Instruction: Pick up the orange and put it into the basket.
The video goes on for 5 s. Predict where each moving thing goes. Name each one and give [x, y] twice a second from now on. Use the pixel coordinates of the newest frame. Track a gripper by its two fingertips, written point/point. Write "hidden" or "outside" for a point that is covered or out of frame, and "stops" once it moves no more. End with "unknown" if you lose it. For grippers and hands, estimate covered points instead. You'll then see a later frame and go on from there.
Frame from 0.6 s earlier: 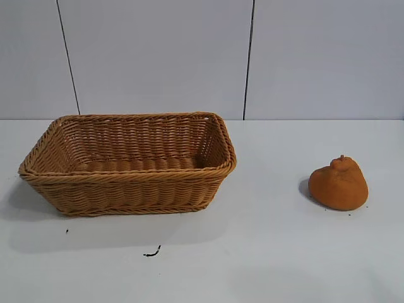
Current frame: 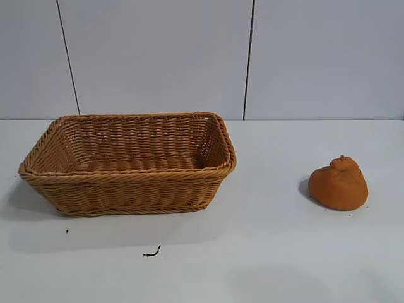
orange with knobby top: [338, 184] [338, 184] [338, 184] [338, 184] [340, 181] [343, 141] [320, 74] [247, 85] [176, 128] [161, 156] [162, 160]
black robot gripper: outside outside outside [331, 141]/[396, 144] [323, 183]/[373, 185] [342, 145]/[363, 135] [318, 79]/[340, 67] [245, 90]/[266, 78] [175, 133]/[192, 122] [142, 135]/[190, 127] [200, 107]/[255, 102]

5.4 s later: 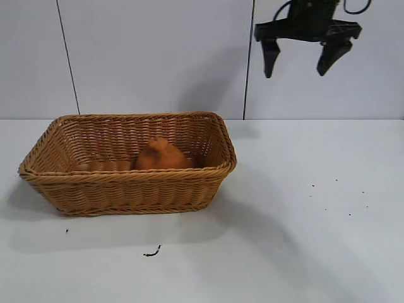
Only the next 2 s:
black robot gripper: [268, 78]/[321, 76] [308, 95]/[364, 97] [355, 105]/[403, 108] outside outside

